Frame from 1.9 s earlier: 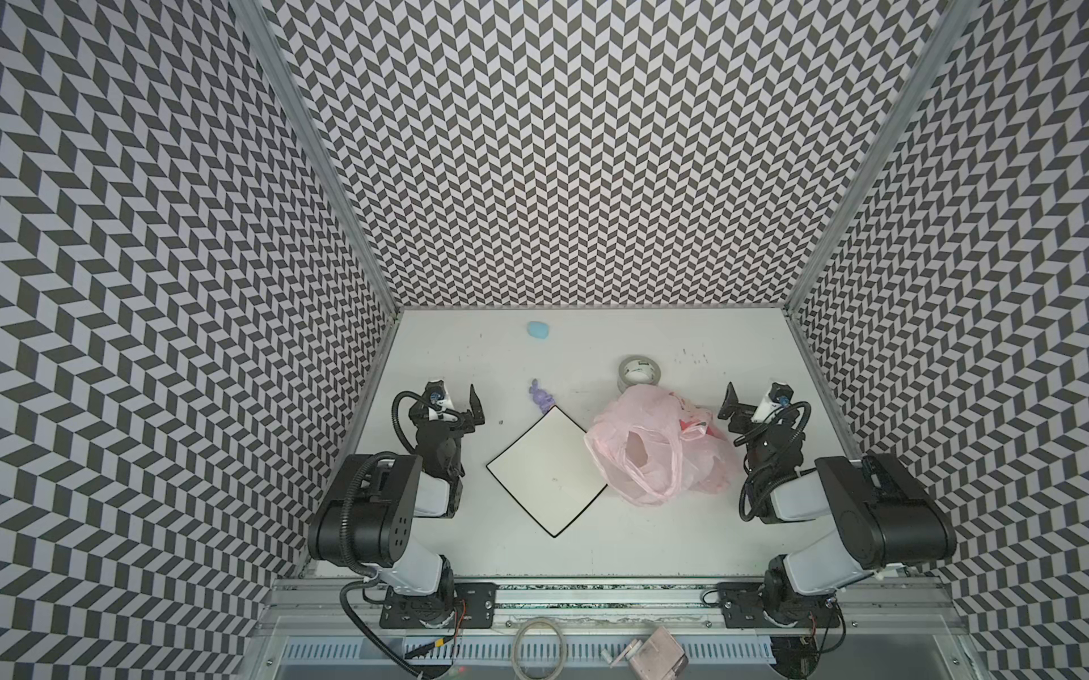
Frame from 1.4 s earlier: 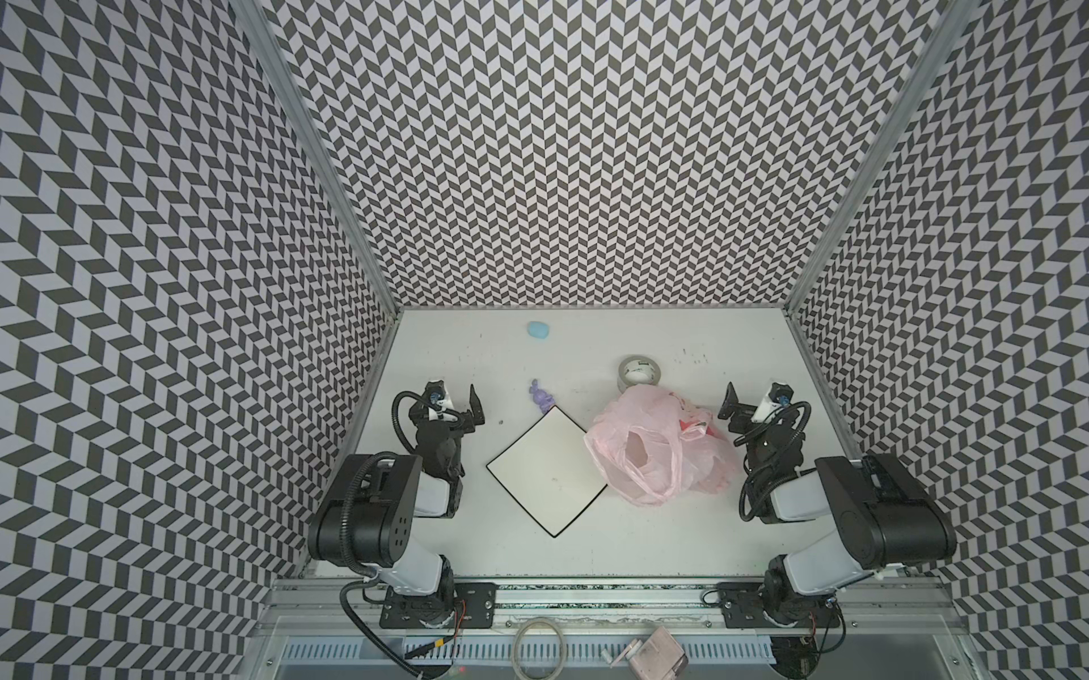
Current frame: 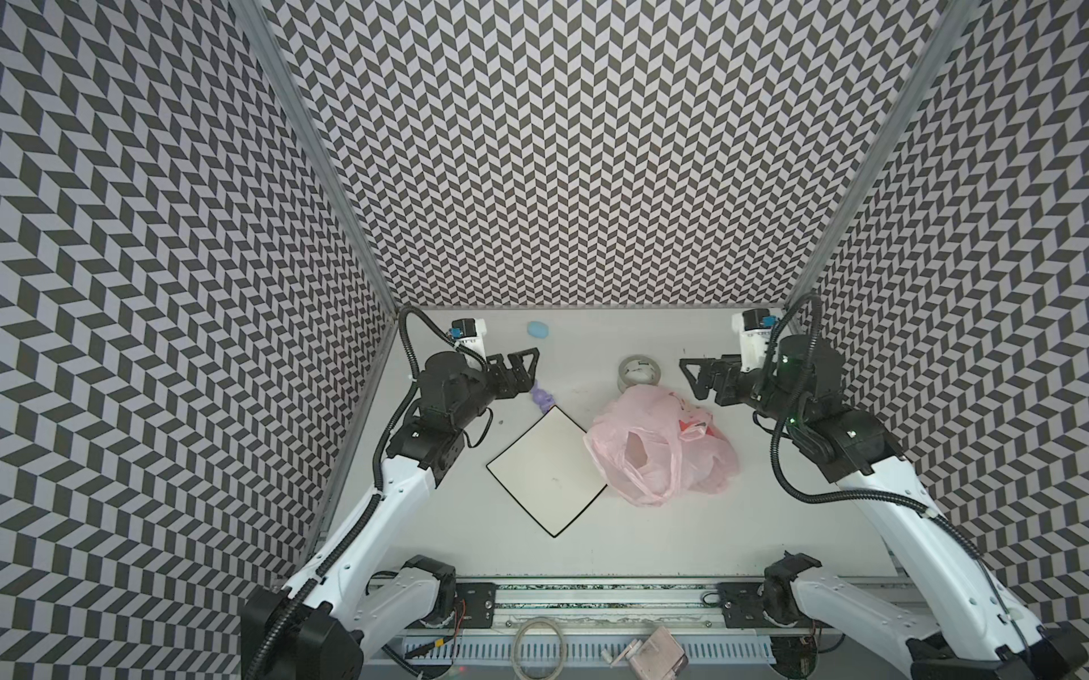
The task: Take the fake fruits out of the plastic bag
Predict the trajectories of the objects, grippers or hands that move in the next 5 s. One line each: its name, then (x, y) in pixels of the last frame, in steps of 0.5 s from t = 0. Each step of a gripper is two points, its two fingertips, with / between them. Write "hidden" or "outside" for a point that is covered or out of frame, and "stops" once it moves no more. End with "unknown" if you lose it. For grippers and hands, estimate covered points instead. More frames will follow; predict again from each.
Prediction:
left gripper: (500, 354)/(538, 348) (580, 396)/(613, 435) (609, 413)/(626, 462) (637, 430)/(639, 489) (635, 430)/(635, 476) (625, 426)/(626, 453) (615, 422)/(618, 430) (601, 411)/(603, 414) (598, 406)/(600, 410) (594, 394)/(596, 397) (597, 347)/(601, 352)
right gripper: (679, 360)/(721, 357) (669, 406)/(694, 394) (665, 421)/(691, 406) (661, 436)/(688, 418) (666, 429)/(694, 414) (673, 416)/(702, 406) (681, 404)/(710, 398) (637, 454)/(659, 444) (601, 489)/(621, 478) (624, 471)/(636, 465) (682, 399)/(687, 398)

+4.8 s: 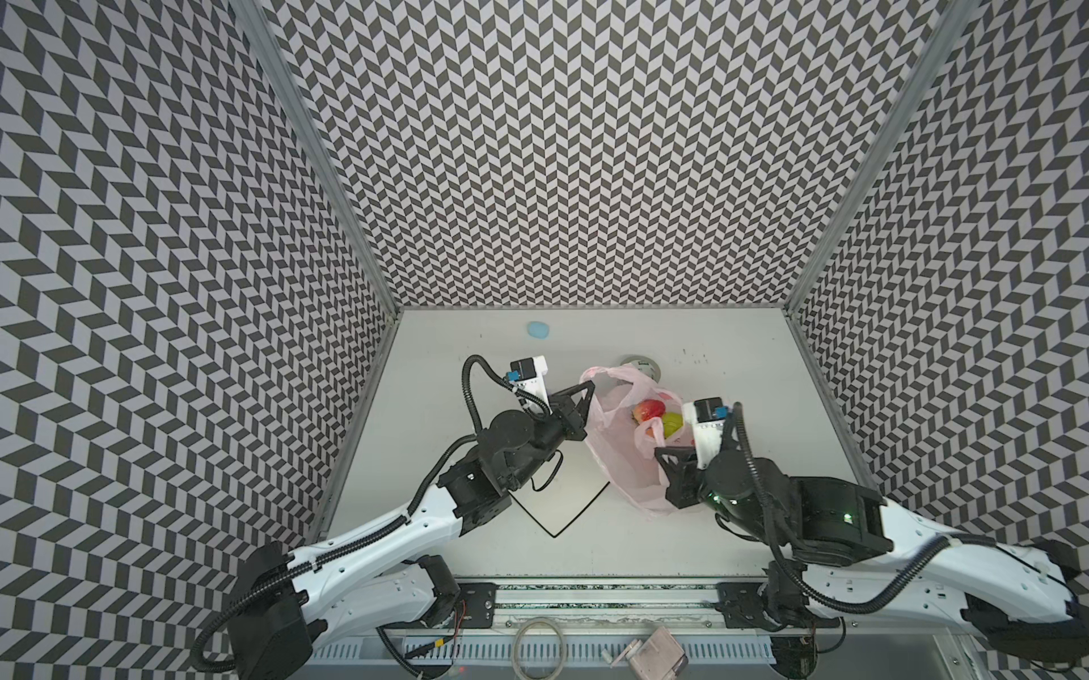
pink plastic bag: (648, 440) (679, 401) (664, 347) (675, 382) (678, 399) (676, 406) (681, 399) (681, 399) (678, 401) (680, 408) (683, 416)
green pear: (670, 423) hidden hidden (650, 403) (650, 403) (650, 403) (648, 403) (648, 403) (647, 404) hidden hidden
red-orange pear-shaped fruit: (648, 411) (650, 401) hidden (676, 403) (676, 403) (676, 403) (674, 403) (674, 403) hidden hidden hidden
left gripper: (590, 381)/(594, 384) (607, 297)/(613, 303) (616, 245)/(621, 250) (622, 326)/(626, 330) (622, 361)/(625, 365) (619, 364)/(623, 367) (613, 360)/(616, 364) (611, 379)/(614, 382) (599, 385)/(603, 388) (600, 408)/(603, 412) (604, 435)/(606, 439)
right gripper: (655, 450)/(660, 449) (721, 323)/(728, 323) (738, 257)/(744, 260) (724, 343)/(745, 340) (711, 363)/(738, 356) (667, 343)/(691, 331) (682, 418)/(687, 396) (676, 415)/(682, 394) (656, 415)/(665, 394) stops

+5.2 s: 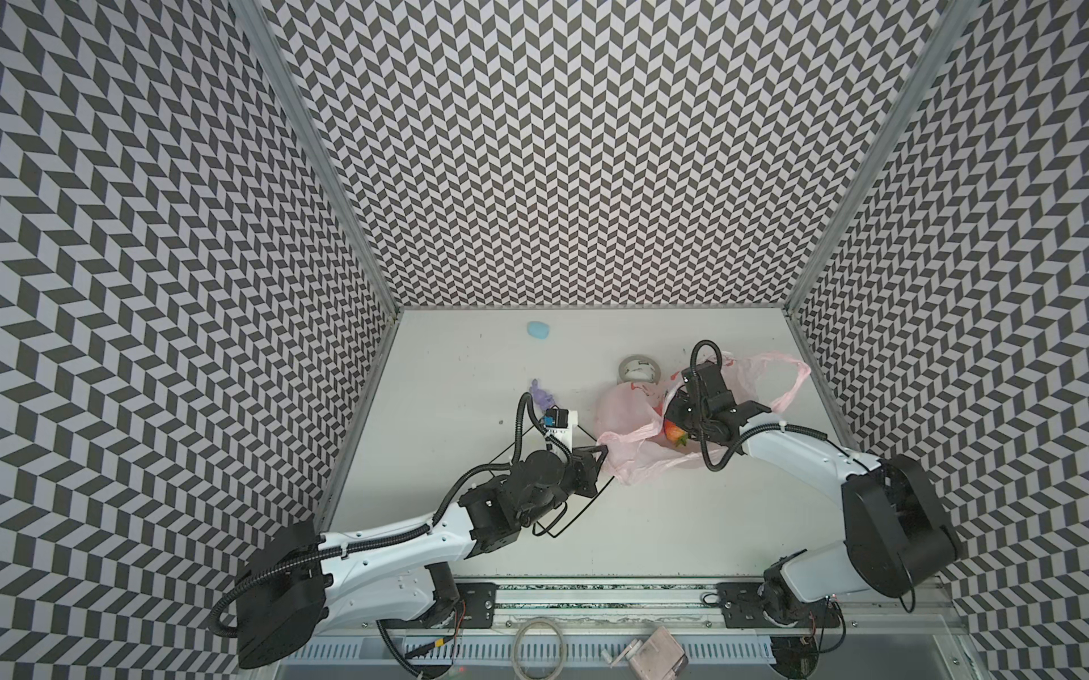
green pear: hidden hidden hidden hidden (670, 398) (675, 406) (666, 397) (648, 374) (630, 350) (553, 408) (549, 431)
left gripper: (606, 445)/(607, 450) (610, 444)/(612, 449) (608, 445)/(609, 448) (599, 440)/(602, 445) (595, 428)/(598, 432) (603, 410)/(606, 413) (587, 400)/(599, 403) (553, 398)/(579, 401) (519, 396)/(559, 398) (471, 399)/(491, 392) (471, 410)/(491, 405)
right gripper: (665, 418)/(674, 396) (665, 421)/(670, 399) (657, 419)/(663, 397) (653, 414)/(661, 392) (655, 410)/(670, 391) (661, 413)/(682, 403) (652, 401)/(677, 395) (633, 379)/(660, 370) (613, 356)/(643, 345) (543, 419)/(565, 404) (540, 441)/(559, 428)

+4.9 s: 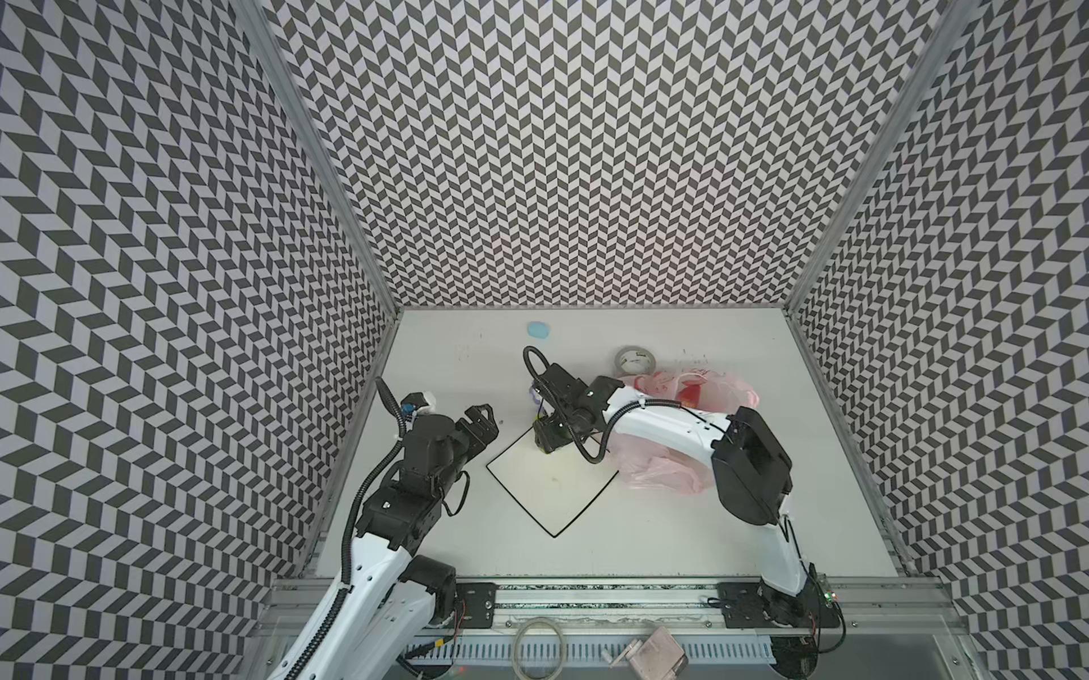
left gripper: (470, 410)/(490, 405) (476, 410)/(497, 406) (483, 405)/(505, 399) (538, 403)/(572, 415) (645, 442)/(665, 490) (694, 473)/(701, 512) (671, 453)/(676, 477) (648, 434)/(652, 442) (606, 413)/(611, 417) (581, 409)/(587, 412) (576, 419)/(581, 422)
right gripper: (539, 440)/(558, 427) (541, 445)/(563, 432) (536, 439)/(563, 423) (614, 388)/(636, 376) (696, 379)/(721, 374) (711, 379)/(738, 377) (714, 375)/(743, 377) (716, 371)/(748, 376) (658, 392)/(685, 384) (657, 443)/(674, 429) (662, 449)/(674, 429)

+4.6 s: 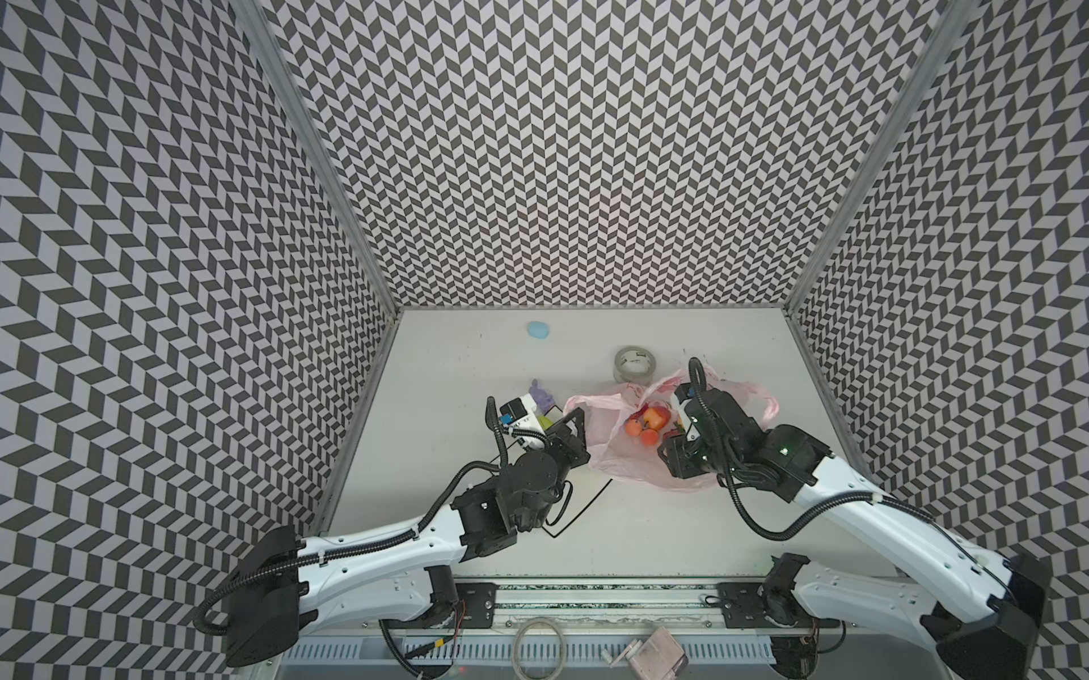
left gripper: (577, 408)/(582, 411) (575, 421)/(581, 425) (578, 431)/(583, 434) (580, 437)/(585, 441) (580, 439)/(584, 442) (579, 436)/(584, 440) (580, 427)/(585, 431) (584, 417)/(589, 420) (596, 407)/(601, 411) (616, 394)/(623, 398) (606, 399)/(622, 400)
right gripper: (659, 450)/(674, 433) (663, 449)/(674, 428) (656, 437)/(668, 416) (646, 422)/(660, 404) (643, 417)/(657, 400) (644, 416)/(660, 400) (645, 421)/(665, 406) (649, 427)/(672, 414) (653, 429)/(678, 418) (652, 430)/(680, 417) (647, 416)/(674, 401)

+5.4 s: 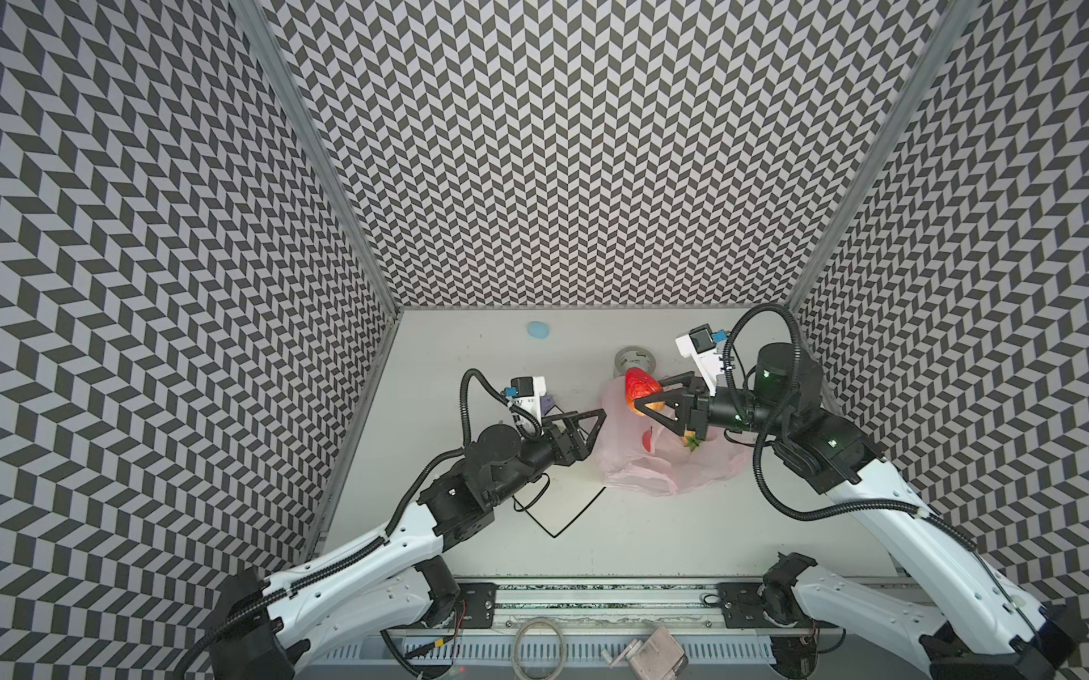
red-orange pear-shaped fruit: (645, 391) (584, 428) (538, 498) hidden hidden (551, 491) (551, 491) hidden hidden hidden (551, 491)
left gripper: (578, 411)/(606, 410) (466, 393)/(490, 382) (436, 396)/(453, 388) (437, 401)/(456, 394) (445, 399)/(468, 391) (485, 395)/(515, 392) (618, 422)/(639, 468) (676, 467)/(680, 514) (685, 480)/(683, 504) (670, 470)/(671, 478) (616, 425)/(621, 430)
right gripper: (635, 403)/(660, 384) (577, 447)/(597, 415) (528, 515)/(550, 490) (539, 500)/(560, 483) (536, 492)/(566, 475) (566, 446)/(591, 436) (671, 415)/(692, 410) (727, 397)/(752, 405) (749, 392)/(777, 406) (737, 390)/(767, 399) (690, 377)/(725, 371)

